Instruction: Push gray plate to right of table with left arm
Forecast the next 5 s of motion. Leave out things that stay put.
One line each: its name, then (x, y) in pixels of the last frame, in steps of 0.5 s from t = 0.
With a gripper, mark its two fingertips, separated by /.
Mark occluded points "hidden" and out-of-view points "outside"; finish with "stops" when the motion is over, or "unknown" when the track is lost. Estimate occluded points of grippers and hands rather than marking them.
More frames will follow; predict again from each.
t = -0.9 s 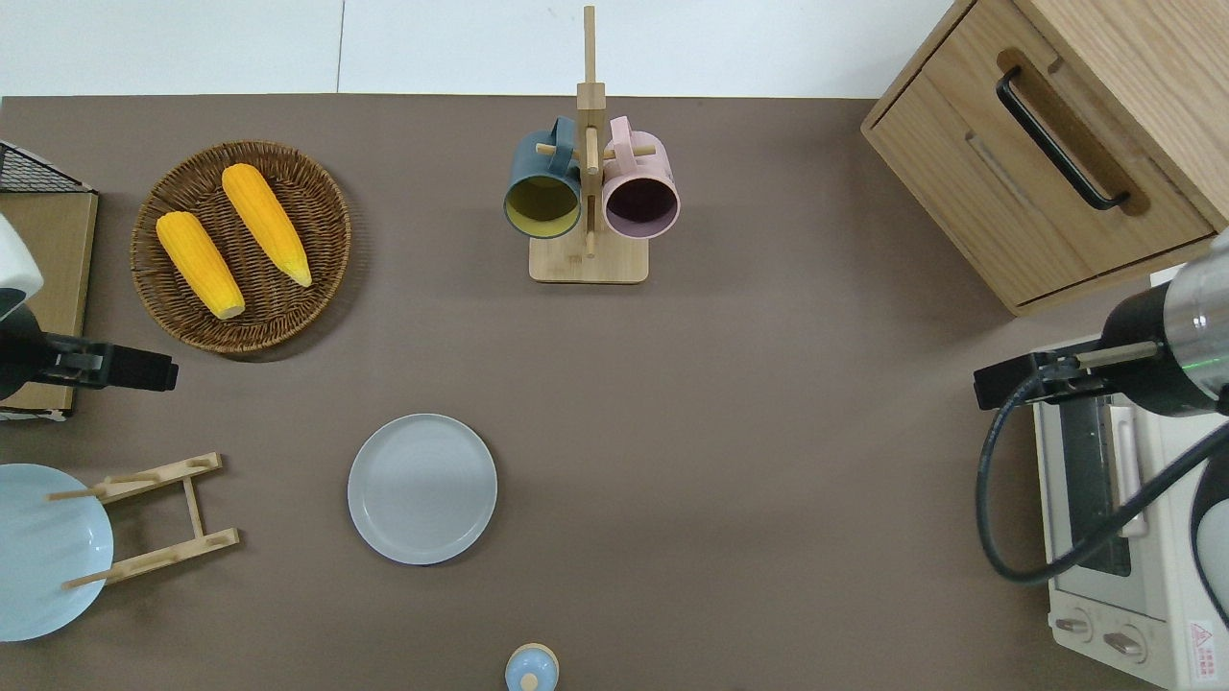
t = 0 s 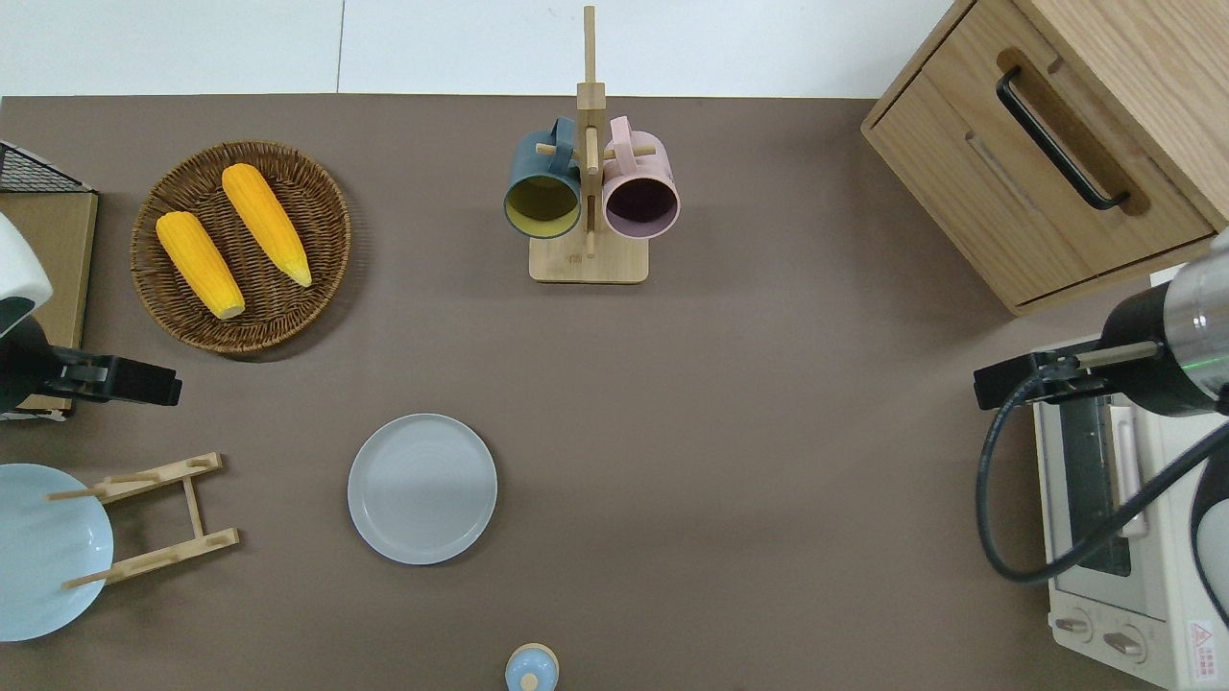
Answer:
gray plate: (423, 488) (423, 488) (423, 488) (423, 488) (423, 488) (423, 488) (423, 488) (423, 488) (423, 488) (429, 486) (516, 475)
robot's left gripper: (175, 394)/(75, 385) (192, 415)/(96, 410) (240, 441)/(151, 441) (323, 470)/(242, 471) (359, 494)/(285, 496) (366, 497)/(295, 502) (373, 496)/(305, 503) (377, 495)/(310, 502) (374, 499)/(322, 504) (355, 496)/(350, 496) (437, 487)/(434, 488)

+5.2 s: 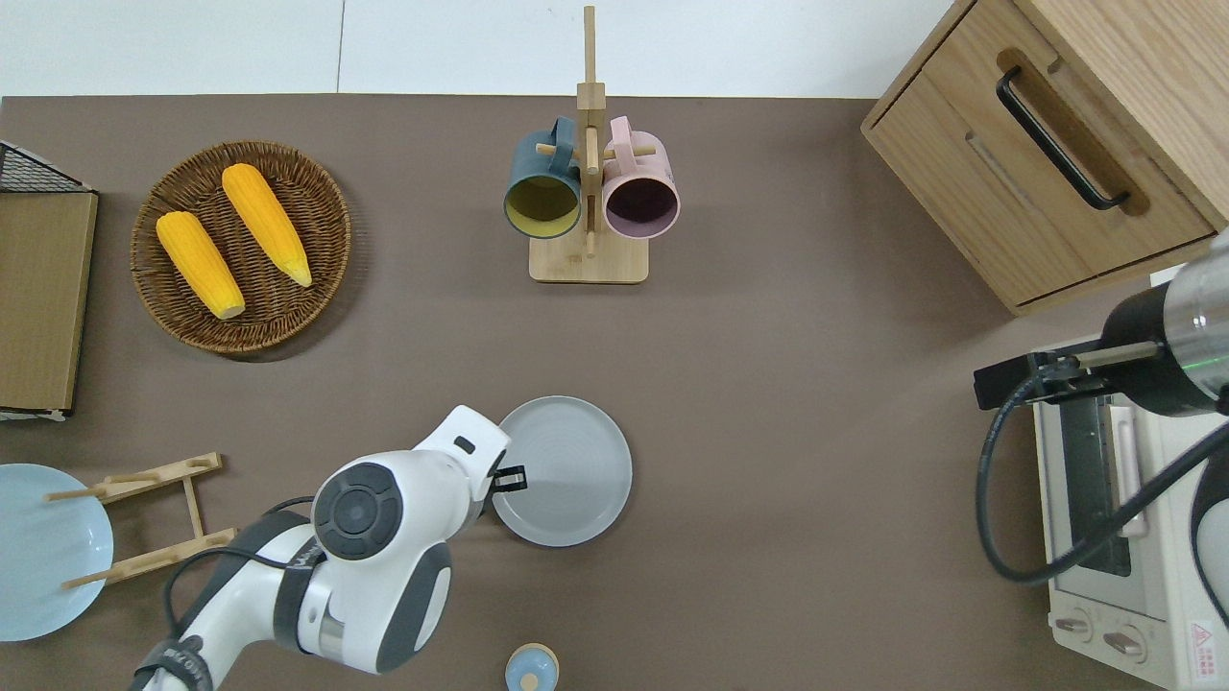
gray plate: (559, 470) (663, 455) (722, 447) (768, 445) (795, 443) stops
robot's left gripper: (495, 482)/(492, 482) (602, 468)/(599, 468) (674, 456)/(672, 457) (727, 464)/(725, 464) (741, 458)/(719, 465) (726, 435)/(661, 452) (646, 427)/(576, 438) (539, 410)/(463, 419) (428, 396)/(343, 403) (339, 386)/(247, 388) (257, 367)/(158, 367)

